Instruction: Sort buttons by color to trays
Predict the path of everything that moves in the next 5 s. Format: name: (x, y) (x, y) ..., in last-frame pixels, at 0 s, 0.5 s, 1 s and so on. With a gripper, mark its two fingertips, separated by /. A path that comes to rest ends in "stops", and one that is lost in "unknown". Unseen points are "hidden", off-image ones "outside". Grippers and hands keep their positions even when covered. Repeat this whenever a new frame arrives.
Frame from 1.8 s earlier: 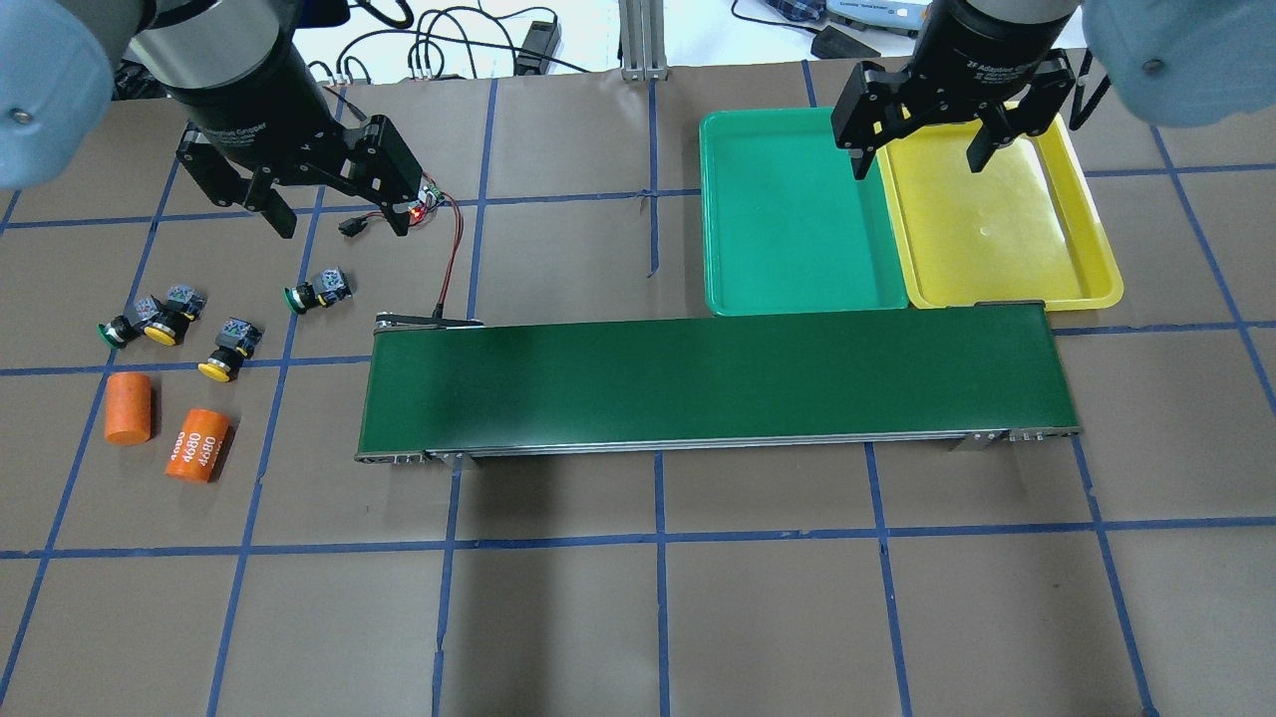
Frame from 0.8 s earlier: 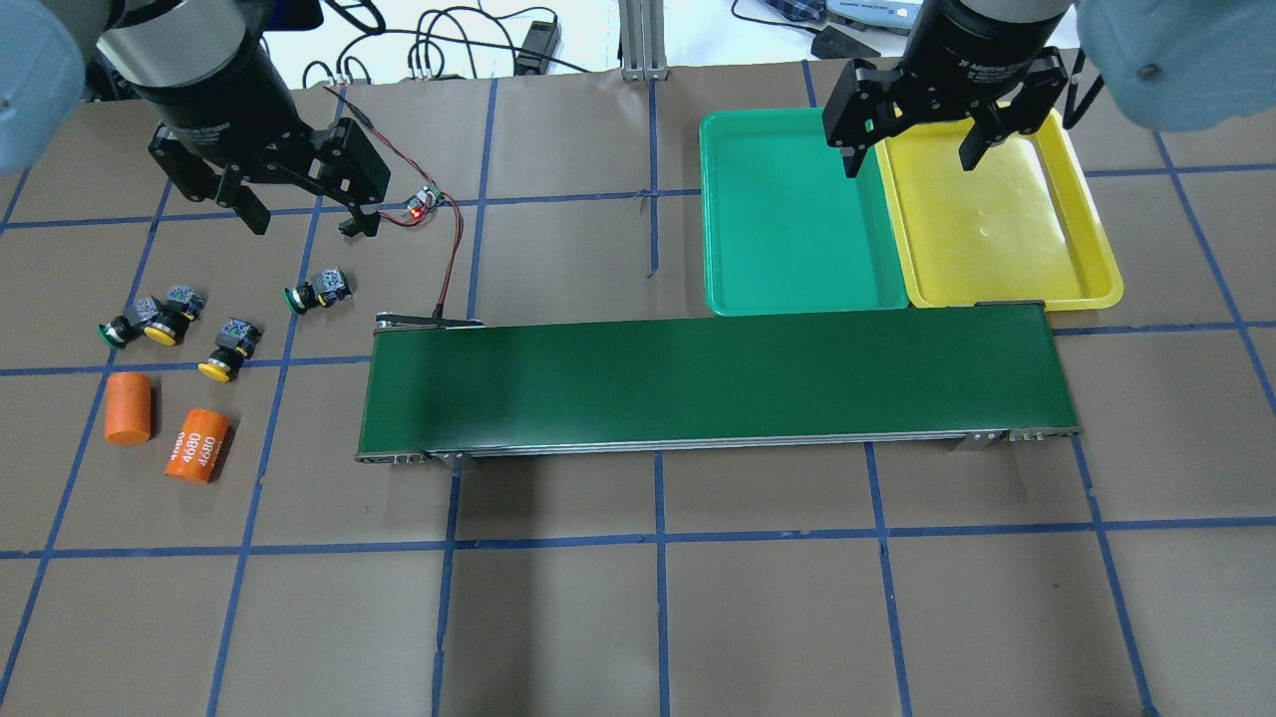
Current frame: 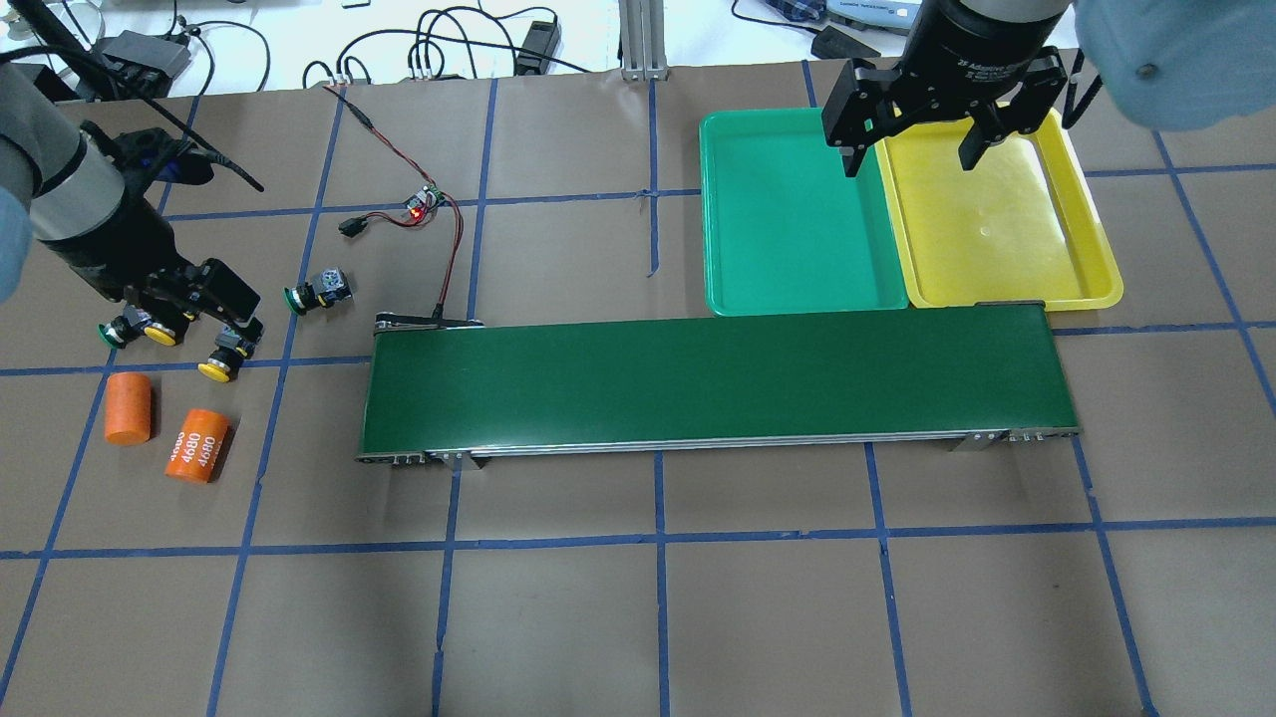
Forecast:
orange cylinder marked 4680: (197, 444) (197, 444) (197, 444) (195, 438) (190, 426) (189, 412) (303, 351) (428, 364) (434, 366) (433, 372) (448, 380)
robot's left gripper: (180, 322)/(254, 333) (132, 385)/(197, 403) (152, 401)/(211, 421) (173, 433)/(230, 449) (181, 449)/(223, 462) (180, 416)/(212, 428) (317, 340)/(339, 367) (422, 354)/(423, 391) (427, 356)/(421, 393) (426, 358)/(422, 395) (405, 329)/(410, 398)

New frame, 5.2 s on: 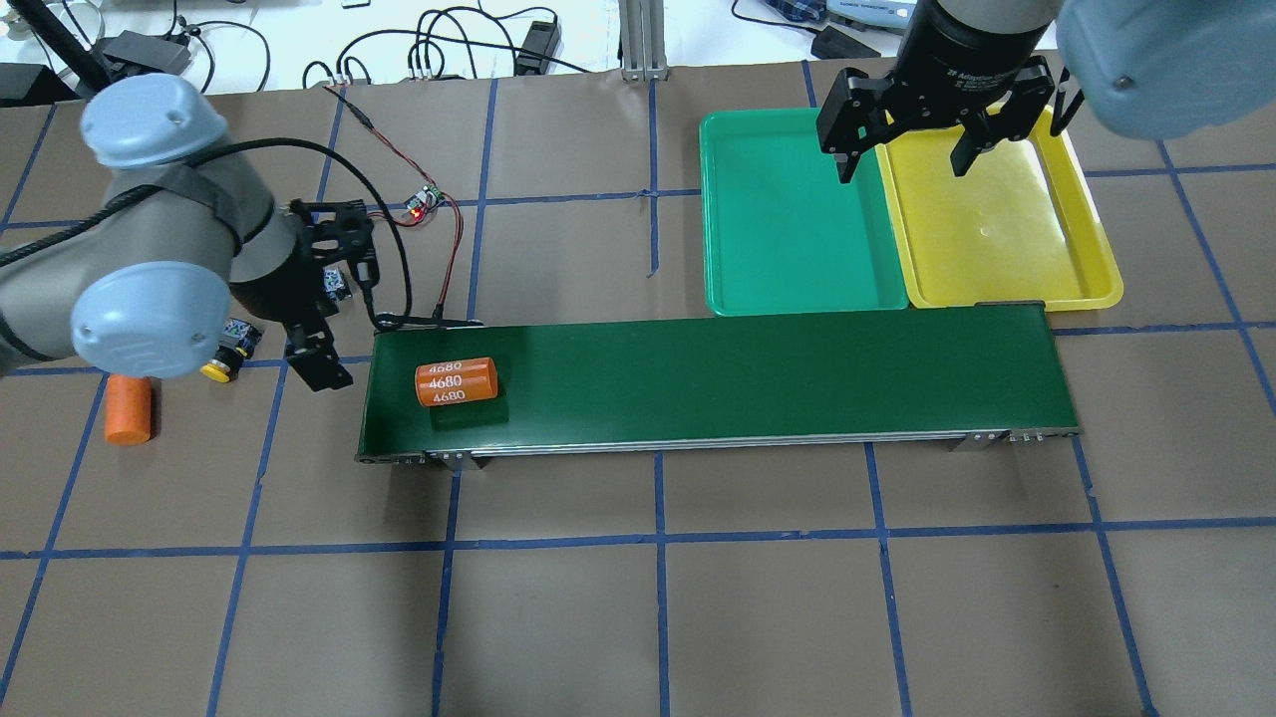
orange cylinder marked 4680: (457, 380) (471, 380) (488, 380) (505, 380) (520, 379) (536, 378) (553, 378) (569, 377) (584, 376) (601, 376) (617, 376)
yellow push button: (229, 351) (229, 351) (229, 351) (229, 351) (229, 351) (222, 339) (208, 320) (299, 312) (385, 350) (431, 366) (446, 382)
robot's left gripper: (336, 319)/(349, 384) (200, 329)/(232, 378) (132, 352)/(191, 371) (138, 367)/(197, 373) (204, 334)/(258, 345) (209, 340)/(256, 352) (214, 322)/(239, 329) (295, 305)/(314, 323) (394, 344)/(401, 372) (442, 357)/(444, 386) (440, 342)/(444, 402)

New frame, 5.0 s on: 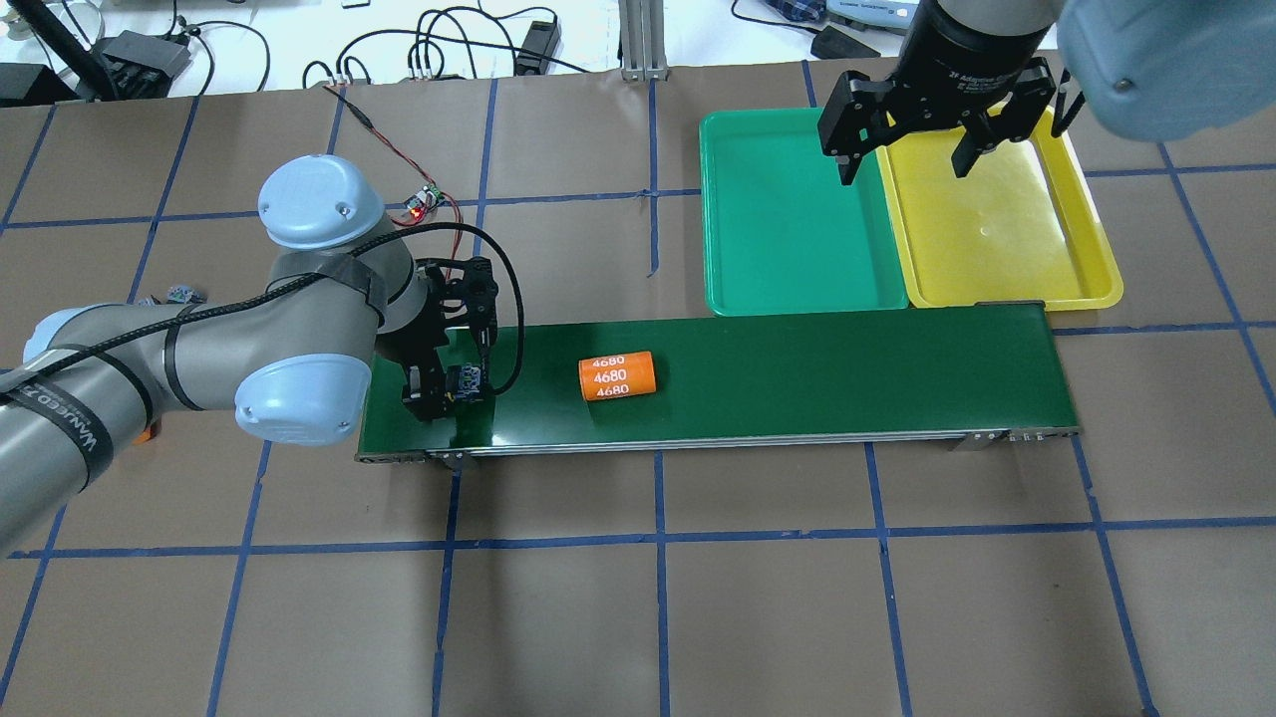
orange cylinder marked 4680: (616, 376) (635, 374) (652, 374) (668, 372) (685, 372) (701, 372) (717, 372) (734, 372) (750, 371) (767, 370) (784, 370)
yellow push button: (445, 382) (463, 382) (480, 380) (496, 380) (513, 380) (529, 380) (546, 378) (561, 378) (577, 377) (594, 376) (611, 375)
green push button: hidden (317, 291) (317, 291) (317, 291) (317, 291) (315, 295) (321, 312) (379, 346) (436, 379) (476, 397) (493, 396)
robot's left gripper: (441, 347)/(445, 405) (370, 256)/(382, 321) (325, 211)/(343, 263) (316, 255)/(333, 299) (319, 280)/(333, 316) (324, 292)/(331, 312) (317, 297)/(322, 320) (398, 327)/(399, 356) (468, 375)/(466, 407) (456, 342)/(455, 409) (298, 274)/(311, 336)
robot's right gripper: (848, 175)/(953, 169) (852, 175)/(956, 170) (873, 169)/(979, 164) (905, 160)/(1012, 160) (910, 198)/(1016, 197) (903, 209)/(1004, 198) (896, 270)/(970, 232) (907, 323)/(943, 257) (920, 351)/(927, 274) (921, 362)/(917, 286) (923, 377)/(914, 301)

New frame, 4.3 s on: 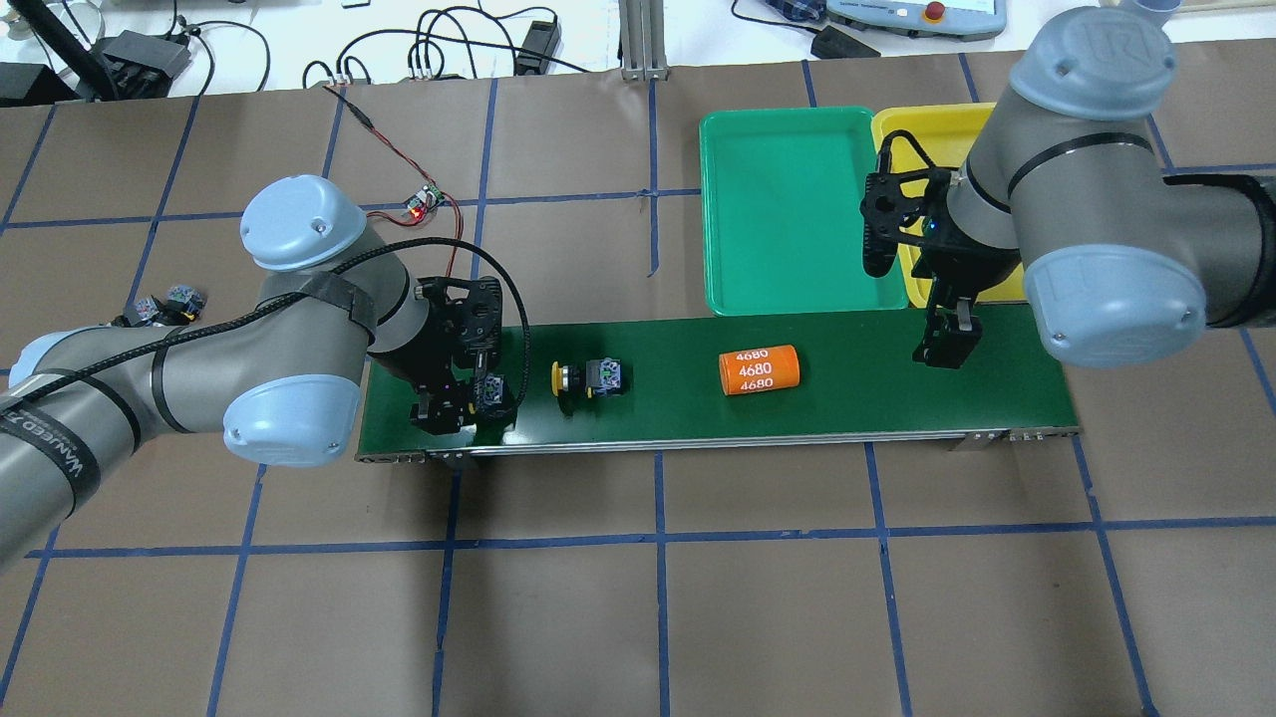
orange cylinder marked 4680: (760, 370) (777, 370) (794, 369) (811, 368) (830, 367) (847, 366) (865, 365) (883, 364) (901, 364) (918, 364) (937, 363)
yellow push button: (586, 376) (603, 376) (620, 375) (637, 374) (656, 374) (674, 374) (690, 373) (708, 372) (726, 372) (745, 372) (762, 370)
green push button: (469, 398) (486, 396) (503, 394) (520, 392) (538, 391) (556, 390) (574, 389) (592, 388) (610, 388) (629, 386) (646, 386)
robot's left gripper: (470, 371)/(468, 418) (382, 299)/(388, 367) (233, 268)/(253, 319) (152, 268)/(178, 309) (84, 279)/(97, 324) (99, 276)/(110, 319) (123, 285)/(132, 328) (122, 291)/(131, 334) (124, 301)/(130, 344) stops
robot's right gripper: (921, 355)/(921, 279) (924, 373)/(916, 296) (920, 378)/(911, 304) (925, 388)/(909, 316) stops

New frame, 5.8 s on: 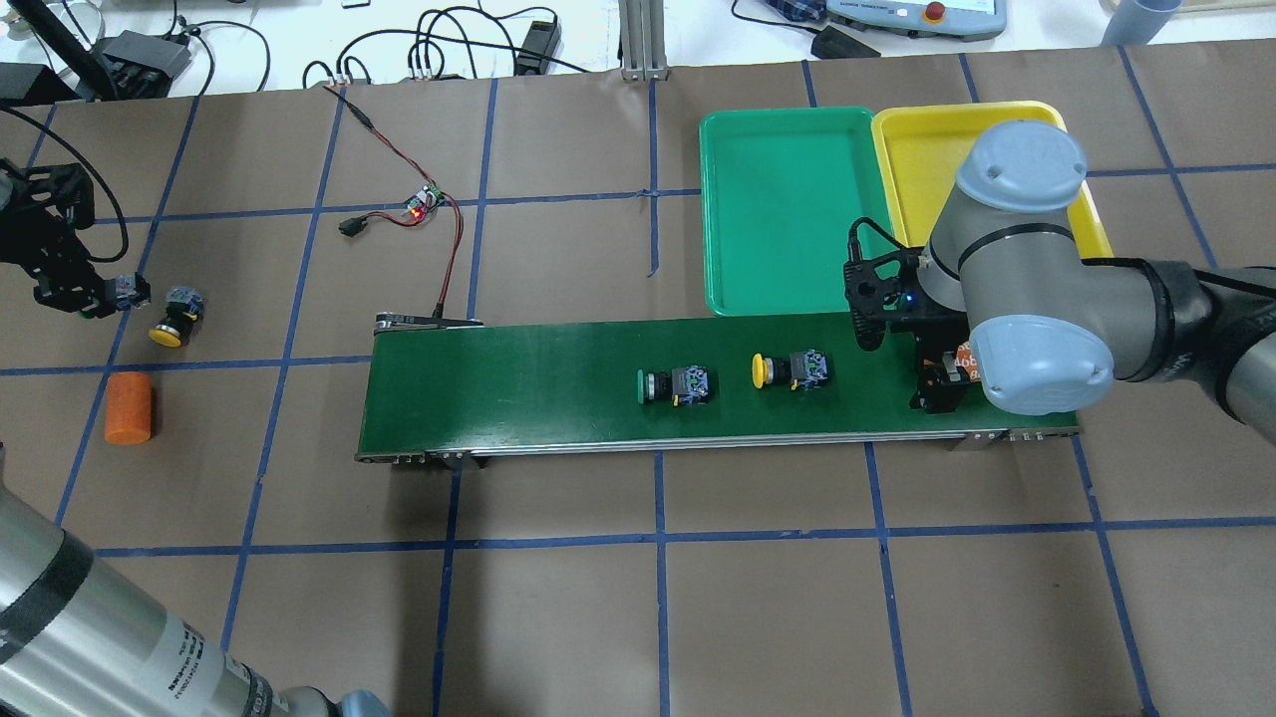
orange cylinder marked 4680: (965, 361) (984, 361) (999, 361) hidden hidden hidden hidden (1137, 359) (1149, 374) (1159, 385) (1157, 383)
yellow push button: (790, 370) (807, 368) (825, 368) (842, 368) (857, 368) (872, 368) (886, 357) (916, 288) (960, 227) (955, 249) (955, 251)
green push button: (674, 386) (691, 384) (707, 384) (726, 383) (743, 382) (760, 382) (777, 382) (794, 380) (810, 380) (827, 379) (845, 378)
green push button: (112, 295) (167, 248) (286, 271) (360, 330) (410, 364) (449, 386) (483, 404) (499, 402) (515, 402) (531, 400) (548, 400)
robot's left gripper: (110, 298)/(111, 315) (160, 244)/(155, 262) (285, 277)/(278, 297) (361, 333)/(356, 355) (429, 375)/(429, 398) (456, 394)/(458, 417) (426, 334)/(432, 388) (294, 270)/(312, 324) (208, 270)/(241, 307) (166, 276)/(209, 301) (137, 294)/(185, 311)
robot's right gripper: (917, 401)/(901, 331) (915, 400)/(899, 331) (915, 400)/(899, 331) (914, 400)/(899, 334) (912, 400)/(898, 339) (911, 399)/(898, 344) (908, 383)/(901, 354) (926, 298)/(921, 268) (971, 240)/(968, 213) (979, 263)/(972, 211) (983, 328)/(969, 258)

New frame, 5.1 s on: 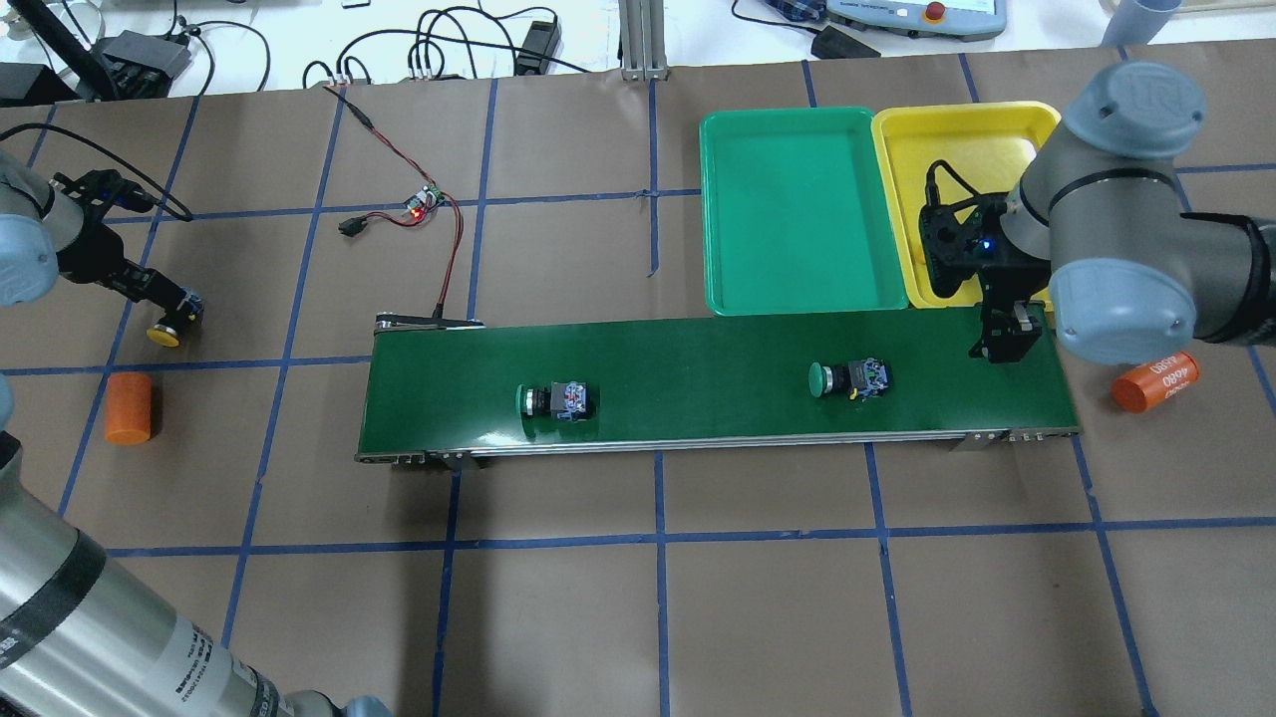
green push button: (849, 378) (866, 378) (882, 376) (897, 375) (906, 342) (885, 277) (829, 250) stops
green push button: (552, 400) (571, 400) (587, 400) (604, 399) (622, 398) (640, 398) (658, 396) (675, 395) (692, 394) (710, 394) (722, 394)
yellow push button: (175, 317) (173, 317) (173, 315) (200, 295) (274, 285) (402, 305) (483, 350) (505, 365) (525, 376) (542, 376) (554, 374)
robot's left gripper: (141, 297)/(188, 313) (154, 308)/(200, 317) (172, 314)/(196, 318) (180, 287)/(204, 292) (281, 279)/(302, 291) (417, 300)/(435, 319) (496, 346)/(502, 375) (513, 359)/(515, 397) (494, 312)/(498, 382) (300, 278)/(319, 337) (191, 287)/(227, 334)
robot's right gripper: (978, 347)/(962, 277) (949, 388)/(930, 319) (930, 396)/(912, 327) (923, 401)/(907, 339) (919, 378)/(911, 348) (902, 273)/(897, 245) (848, 253)/(841, 223) (876, 262)/(861, 202) (949, 357)/(932, 287) (952, 408)/(937, 336) (949, 413)/(935, 342)

